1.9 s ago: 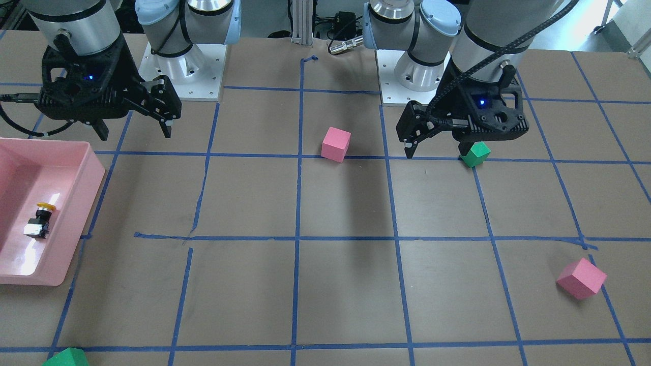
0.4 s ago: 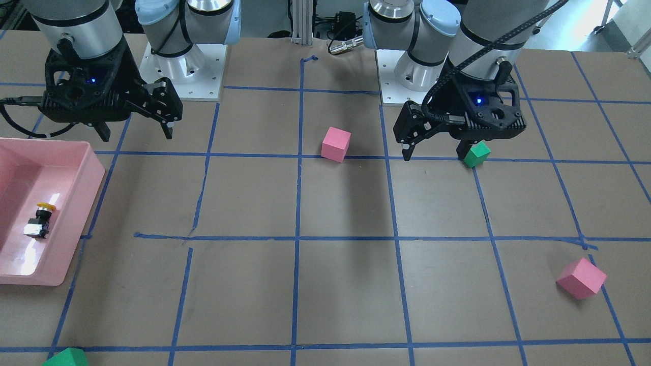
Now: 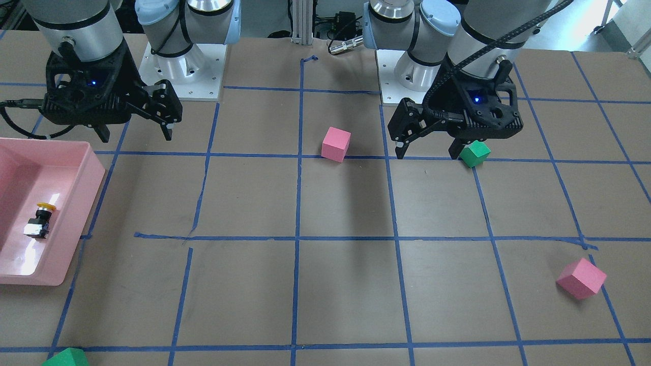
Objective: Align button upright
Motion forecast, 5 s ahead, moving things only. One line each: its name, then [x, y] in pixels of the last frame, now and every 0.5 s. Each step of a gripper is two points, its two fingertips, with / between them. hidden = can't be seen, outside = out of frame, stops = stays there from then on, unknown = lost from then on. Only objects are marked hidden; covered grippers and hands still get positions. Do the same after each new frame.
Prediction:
yellow-capped push button: [40, 222] [40, 222] [40, 222] [40, 222] [40, 222] [40, 222] [40, 222] [39, 222] [39, 221] [38, 221] [24, 215]
robot's left gripper: [449, 156]/[400, 156] [451, 147]/[401, 147] [451, 143]/[402, 142] [450, 143]/[402, 142] [452, 143]/[403, 142] [452, 144]/[403, 143] [452, 144]/[403, 143] [455, 144]/[406, 143] [461, 144]/[411, 144] stops
robot's right gripper: [167, 138]/[109, 139] [164, 139]/[107, 141] [115, 154]/[58, 152] [38, 190]/outside [12, 212]/outside [27, 220]/outside [46, 217]/[6, 214] [54, 211]/[16, 208] [56, 209]/[18, 206] [52, 209]/[33, 207] [35, 203]/[18, 201]

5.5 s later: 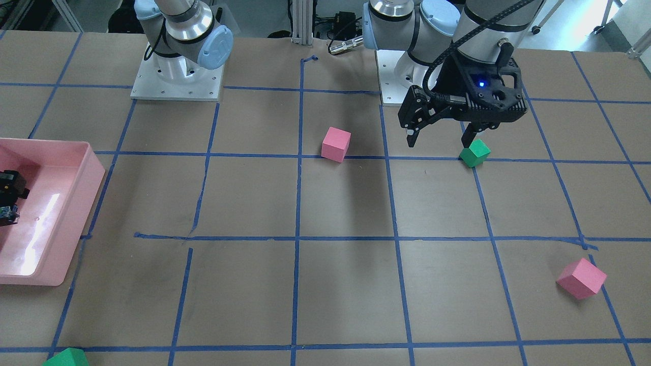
yellow-capped push button: [8, 207] [46, 222] [140, 247] [240, 272] [285, 280] [303, 279] stops
robot's left gripper: [462, 144]/[412, 144] [462, 144]/[412, 144] [462, 145]/[412, 144] [462, 145]/[412, 145] [462, 145]/[412, 144] [462, 145]/[412, 144] [461, 146]/[411, 145] [460, 148]/[410, 148] [450, 162]/[402, 162] [417, 196]/[372, 195] [380, 218]/[338, 216]
robot's right gripper: [25, 195]/[7, 193] [65, 206]/[44, 204] [182, 233]/[163, 230] [269, 260]/[252, 257] [315, 270]/[299, 266] [317, 267]/[301, 263] [318, 259]/[294, 254] [311, 237]/[272, 232] [252, 206]/[209, 199] [219, 172]/[171, 170] [192, 162]/[140, 164]

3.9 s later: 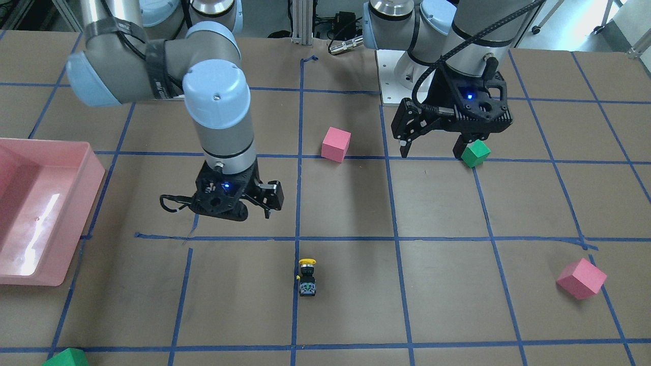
robot's left gripper: [454, 154]/[405, 154] [427, 188]/[381, 187] [389, 214]/[346, 212] [360, 230]/[322, 229] [340, 252]/[303, 249] [325, 265]/[288, 262] [320, 269]/[283, 266] [321, 270]/[286, 268] [319, 272]/[292, 270] [317, 275]/[301, 274] [325, 274]/[307, 274]
robot's right gripper: [269, 215]/[227, 208] [223, 179]/[175, 175] [200, 163]/[149, 165] [183, 157]/[129, 158] [179, 140]/[124, 141] [178, 125]/[124, 126] [179, 121]/[124, 122] [179, 121]/[124, 121] [176, 122]/[121, 121] stops

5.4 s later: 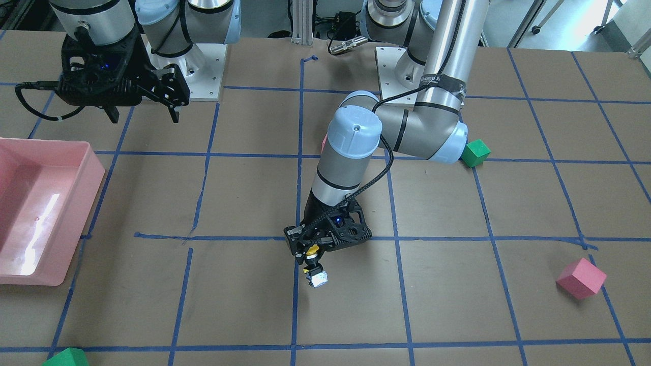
yellow-capped push button: [314, 267] [295, 230] [293, 225] [293, 225] [293, 226] [293, 228] stops
robot's left gripper: [312, 251]/[297, 256] [294, 217]/[284, 229] [290, 215]/[281, 227] [290, 215]/[281, 227] [292, 216]/[283, 227] [296, 217]/[285, 230] [311, 225]/[288, 250] [340, 227]/[315, 250] [372, 169]/[338, 181] [423, 128]/[378, 125] [465, 135]/[414, 126]
robot's right gripper: [175, 119]/[119, 119] [178, 120]/[122, 120] [185, 119]/[131, 121] stops

